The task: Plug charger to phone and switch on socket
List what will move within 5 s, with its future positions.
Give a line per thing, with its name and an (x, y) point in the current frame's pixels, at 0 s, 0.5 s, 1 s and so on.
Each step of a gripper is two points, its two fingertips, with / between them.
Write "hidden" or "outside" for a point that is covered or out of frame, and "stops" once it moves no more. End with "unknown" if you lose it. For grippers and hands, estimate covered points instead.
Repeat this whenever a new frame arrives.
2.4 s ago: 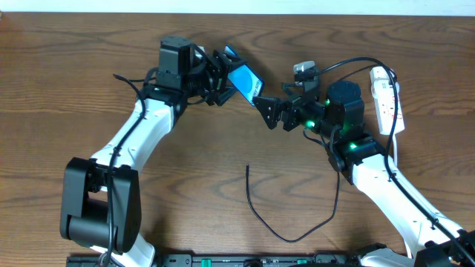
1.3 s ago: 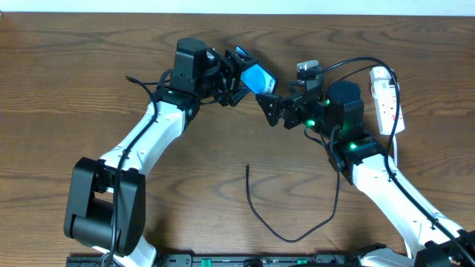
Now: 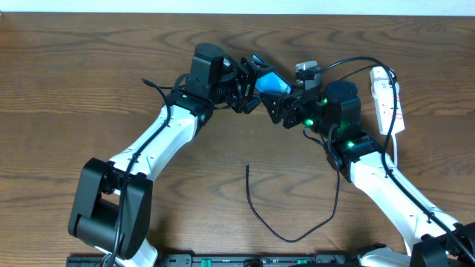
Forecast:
blue-screen smartphone: (270, 79) (273, 80) (277, 83) (278, 86) (278, 88) (279, 87) (282, 85) (287, 81) (289, 75) (283, 72) (276, 70)
robot's left gripper: (265, 92)/(273, 69) (267, 93)/(275, 70) (271, 96)/(279, 72) (271, 96)/(279, 72) (271, 95)/(279, 72) (270, 98)/(280, 68) (271, 99)/(281, 69) (261, 94)/(269, 63) (253, 75)/(258, 46) (251, 75)/(256, 45) (246, 69)/(252, 40)
robot's right gripper: (261, 94)/(282, 86) (263, 93)/(280, 87) (266, 92)/(277, 88) (273, 89)/(276, 88) (276, 88)/(276, 88) (274, 89)/(274, 89) (278, 88)/(278, 88) (293, 81)/(293, 81) (291, 76)/(291, 76) (290, 70)/(290, 70) (284, 71)/(284, 71)

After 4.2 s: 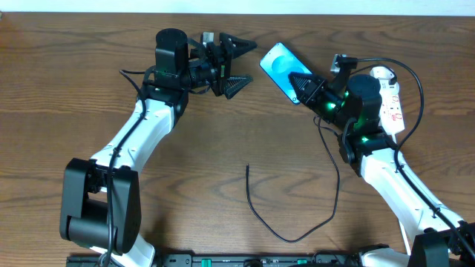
blue-screen smartphone: (288, 73) (281, 71) (274, 70) (269, 70) (264, 70) (262, 70) (259, 71) (259, 73) (260, 73) (260, 74) (246, 73)
robot's left gripper: (251, 75)/(256, 45) (250, 73)/(255, 44) (245, 67)/(251, 39) (248, 66)/(254, 38) (248, 65)/(253, 38) (249, 64)/(253, 39) (249, 62)/(253, 42) (250, 59)/(252, 45) (251, 54)/(251, 51) stops
robot's right gripper: (291, 73)/(291, 73) (289, 71)/(289, 71) (277, 74)/(277, 74) (271, 74)/(271, 74) (268, 72)/(268, 72) (264, 73)/(264, 73) (261, 75)/(261, 75) (260, 75)/(260, 76) (260, 76)/(260, 76) (260, 74)/(260, 77) (263, 59)/(258, 90)

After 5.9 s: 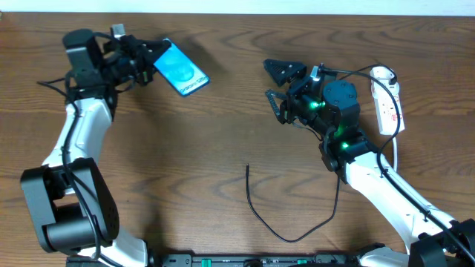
blue-screen smartphone: (179, 67) (169, 74) (163, 76) stops
robot's left gripper: (170, 45)/(170, 44) (163, 49)/(163, 48) (154, 49)/(154, 48) stops
robot's right gripper: (264, 63)/(266, 90) (258, 78)/(273, 103) (262, 107)/(292, 121) (251, 123)/(284, 133) (236, 162)/(268, 166) (241, 167)/(267, 171) (239, 171)/(264, 174) (246, 174)/(258, 176) (248, 174)/(256, 175) (249, 174)/(252, 174) (251, 174)/(251, 174)

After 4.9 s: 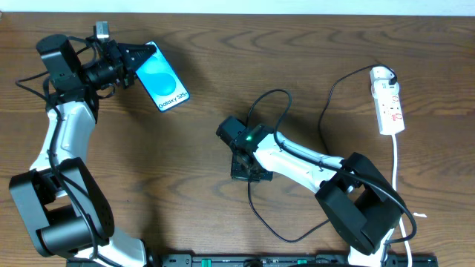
blue-screen smartphone: (161, 76) (161, 76) (160, 74) (157, 65) (154, 57) (160, 55) (170, 55) (179, 58) stops
black charging cable: (338, 179) (338, 178) (332, 174) (321, 169) (314, 166) (310, 164) (308, 163) stops
robot's left gripper: (154, 49)/(154, 48) (154, 49)/(154, 48) (153, 46)/(153, 45) (149, 33)/(149, 32) (146, 25)/(146, 25) (154, 21)/(154, 21) (166, 22)/(166, 21) (177, 24)/(177, 24) stops
robot's right gripper: (251, 174)/(251, 174) (252, 164)/(252, 164) (235, 130)/(235, 130) (221, 116)/(221, 116) (213, 115)/(213, 115) (205, 120)/(205, 120) (203, 116)/(203, 116) (202, 113)/(202, 113) stops

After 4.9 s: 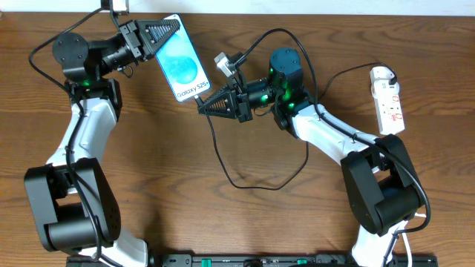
blue-screen smartphone: (180, 58) (179, 57) (178, 57) (177, 58) (177, 59) (177, 61) (172, 67) (159, 70) (153, 70) (156, 74) (169, 93)
black charging cable: (305, 162) (304, 162) (302, 162) (300, 161) (300, 161) (299, 161) (297, 160) (292, 159) (289, 157) (290, 158) (296, 162)
robot's left gripper: (178, 25)/(178, 24) (178, 24)/(178, 24) (178, 24)/(178, 24) (178, 25)/(178, 25) (178, 26)/(178, 26) (181, 32)/(181, 32) (179, 36)/(179, 36) (160, 38)/(160, 38) (153, 38)/(153, 38) (153, 39)/(153, 39) (162, 57)/(162, 57)
robot's right gripper: (200, 111)/(200, 111) (200, 110)/(200, 110) (196, 110)/(196, 110) (196, 109)/(196, 109) (194, 110)/(194, 110) (193, 106)/(194, 103) (193, 111)/(194, 97) (197, 107)/(200, 95) (217, 98)/(232, 98) (244, 94)/(268, 97) (259, 81)/(289, 82)

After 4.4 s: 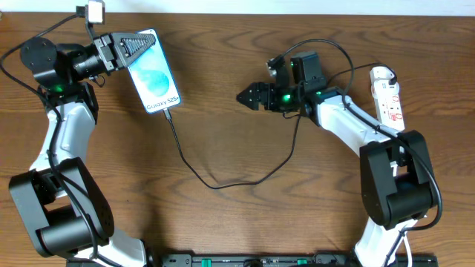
blue-screen smartphone: (153, 70) (166, 89) (179, 108) (187, 118) (193, 127) (197, 135) (198, 137) (198, 139) (197, 140) (196, 141) (194, 142)
black charging cable: (289, 157) (295, 161) (300, 165) (304, 168) (308, 171) (311, 174) stops
robot's left gripper: (153, 38)/(153, 38) (160, 53)/(160, 52) (180, 80)/(180, 80) (199, 96)/(200, 96) (200, 106)/(200, 106) (201, 115)/(202, 115) (202, 119)/(203, 118) (200, 120)/(206, 116) (198, 122)/(208, 116) (196, 123)/(209, 115) (192, 125)/(206, 117)
robot's right gripper: (240, 95)/(263, 98) (255, 84)/(283, 85) (269, 76)/(302, 76) (271, 80)/(304, 81) stops

